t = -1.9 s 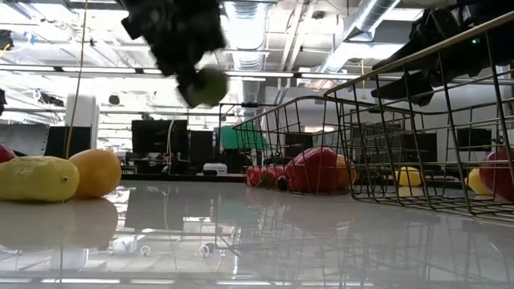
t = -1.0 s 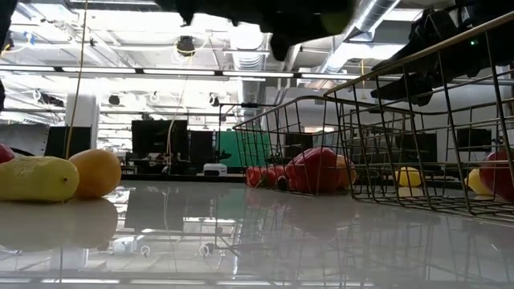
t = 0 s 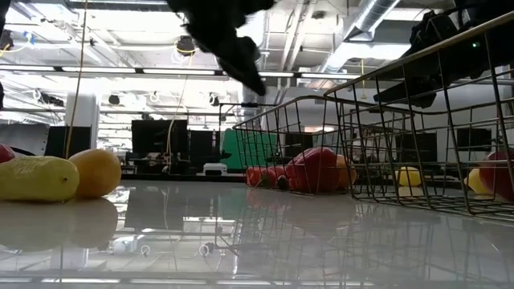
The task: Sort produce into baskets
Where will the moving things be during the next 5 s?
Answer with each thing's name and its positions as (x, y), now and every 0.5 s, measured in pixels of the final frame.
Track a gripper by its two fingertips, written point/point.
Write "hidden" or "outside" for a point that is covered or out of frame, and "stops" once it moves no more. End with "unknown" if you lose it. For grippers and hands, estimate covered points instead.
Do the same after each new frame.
orange mango: (93, 173) (91, 171) (93, 171) (98, 172) (96, 172) (94, 172) (132, 141) (196, 90) (261, 40) (316, 26) (384, 63)
robot's left gripper: (262, 93)/(248, 78) (139, 157)/(103, 160) (118, 150)/(88, 153) (111, 141)/(90, 149) (115, 128)/(112, 128) (108, 159)/(92, 166) (98, 183)/(77, 192) (189, 144)/(181, 146) (289, 56)/(291, 48) (340, 26)/(344, 1) (375, 50)/(382, 18)
robot's right gripper: (374, 78)/(374, 100) (375, 81)/(375, 103) (375, 80)/(375, 102) (374, 81)/(375, 103) (375, 80)/(375, 102) (373, 80)/(375, 103) (373, 81)/(375, 103) (373, 77)/(374, 100) (372, 73)/(373, 97) (371, 65)/(371, 90) (371, 67)/(371, 92)

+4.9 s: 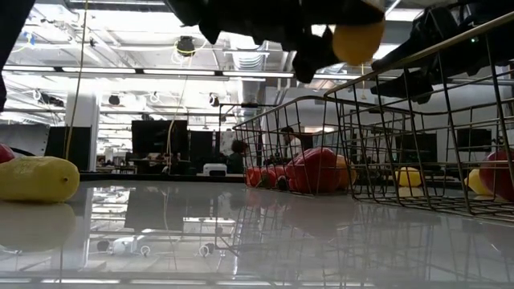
orange mango: (358, 36) (486, 173) (509, 178) stops
yellow squash: (32, 179) (32, 179) (32, 179) (32, 179) (32, 179) (32, 179) (32, 179) (32, 179) (32, 179) (32, 179) (71, 163)
dark wire basket: (321, 147) (321, 147) (294, 144) (288, 144) (292, 144) (301, 145) (307, 146) stops
red bell pepper: (312, 170) (312, 170) (263, 169) (259, 169) (268, 169) (287, 170) (299, 170) stops
yellow onion: (339, 172) (339, 172) (309, 170) (306, 170) (309, 171) (317, 172) (322, 173) stops
orange-red pepper: (264, 177) (264, 177) (245, 176) hidden hidden hidden (247, 177) stops
dark eggplant: (283, 182) (283, 182) (239, 183) hidden hidden hidden (267, 183) stops
robot's left gripper: (375, 49)/(382, 19) (323, 90)/(320, 68) (243, 90)/(231, 75) (218, 72)/(209, 69) (211, 120)/(211, 125) (237, 109)/(242, 111) (254, 110)/(258, 123) (217, 85)/(200, 71) (127, 130)/(79, 118) (80, 173)/(11, 181) (75, 173)/(51, 178)

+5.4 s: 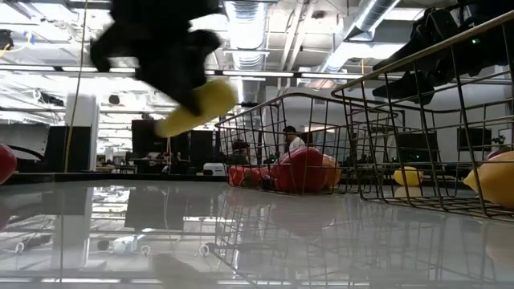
yellow squash: (197, 108) (258, 92) (275, 54) (277, 88) (283, 161) stops
red tomato: (0, 164) (0, 164) (0, 164) (0, 164) (0, 164) (0, 164) (0, 164) (0, 164) (1, 164) (1, 164) (57, 143)
red bell pepper: (299, 170) (308, 170) (315, 170) stops
yellow onion: (322, 173) (327, 173) (331, 173) stops
dark eggplant: (267, 183) (275, 183) (283, 183) stops
robot's left gripper: (212, 111)/(201, 118) (267, 90)/(261, 97) (284, 52)/(279, 53) (282, 68)/(285, 69) (222, 80)/(217, 79) (97, 125)/(85, 126) (22, 137)/outside outside (11, 154)/outside outside (25, 164)/outside
robot's right gripper: (373, 71)/(373, 95) (373, 71)/(373, 95) (373, 69)/(372, 93) (371, 68)/(370, 93) (372, 71)/(371, 95) (367, 58)/(367, 80) (365, 53)/(365, 73) stops

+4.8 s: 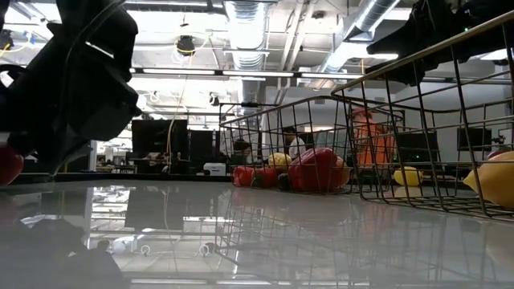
red tomato: (2, 164) (141, 112) (279, 61) (349, 99) (419, 137) (476, 167) (476, 169) stops
robot's left gripper: outside (130, 149)/(104, 157) (289, 85)/(278, 69) (360, 27)/outside (382, 43)/(393, 11) (343, 66)/(349, 36) (111, 120)/(91, 122) outside outside outside outside
robot's right gripper: (366, 53)/(365, 74) (366, 53)/(365, 75) (366, 54)/(366, 77) (366, 53)/(366, 76) (365, 56)/(366, 78) (365, 53)/(365, 76) (362, 33)/(362, 53) (359, 38)/(361, 57) (352, 49)/(356, 66) stops

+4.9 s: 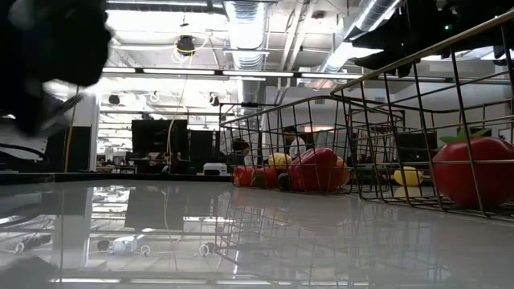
red tomato: (477, 172) (477, 172) (477, 172) (477, 172) (477, 172) (477, 172) (477, 172) (483, 170) (512, 159) (512, 163) (512, 166)
green lime: hidden (178, 111) (321, 40) (361, 27) (384, 45) (403, 162) (407, 179) (417, 172) (467, 140) (474, 155) (481, 170)
brass wire basket: (447, 131) (447, 131) (447, 131) (447, 131) (447, 131) (447, 131) (447, 131) (454, 126) (486, 104) (487, 111) (489, 118)
robot's left gripper: outside (188, 129)/(183, 128) (326, 33)/(329, 18) (354, 35)/(360, 25) (380, 59)/(385, 49) (386, 44)/(387, 27) (360, 43)/(361, 35) outside outside outside (237, 1)/outside
robot's right gripper: (352, 45)/(355, 64) (352, 46)/(355, 66) (356, 46)/(356, 69) (368, 48)/(372, 67) (371, 76)/(380, 92) (398, 100)/(413, 111) (471, 141)/(471, 136) (488, 156)/(483, 154) (483, 159)/(478, 156) (476, 132)/(476, 131) (481, 91)/(472, 104)

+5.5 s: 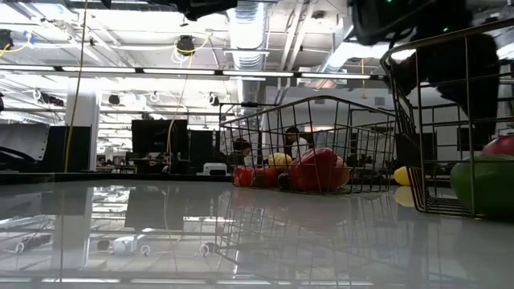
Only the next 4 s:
red tomato: (512, 170) (487, 171) (460, 172) (450, 173) stops
green lime: (487, 185) (449, 184) (410, 182) (394, 181) stops
brass wire basket: (490, 124) (468, 127) (446, 130) (438, 132) stops
red bell pepper: (315, 170) (313, 170) (311, 170) (310, 170) (310, 170) (310, 170) (310, 170) (301, 170) (293, 170)
dark eggplant: (284, 182) (282, 182) (279, 182) (278, 182) (278, 182) (278, 182) (278, 182) (272, 182) (265, 182)
robot's left gripper: (237, 5)/outside (235, 7)/(237, 2) (235, 4)/outside outside outside outside outside (218, 3)/outside (218, 6)/outside
robot's right gripper: (493, 134)/(492, 133) (466, 111)/(470, 112) (469, 110)/(477, 110) (478, 99)/(496, 98) (474, 127)/(489, 123) (492, 155)/(507, 150) (479, 161)/(490, 157) (500, 168)/(505, 163) (505, 167)/(509, 162)

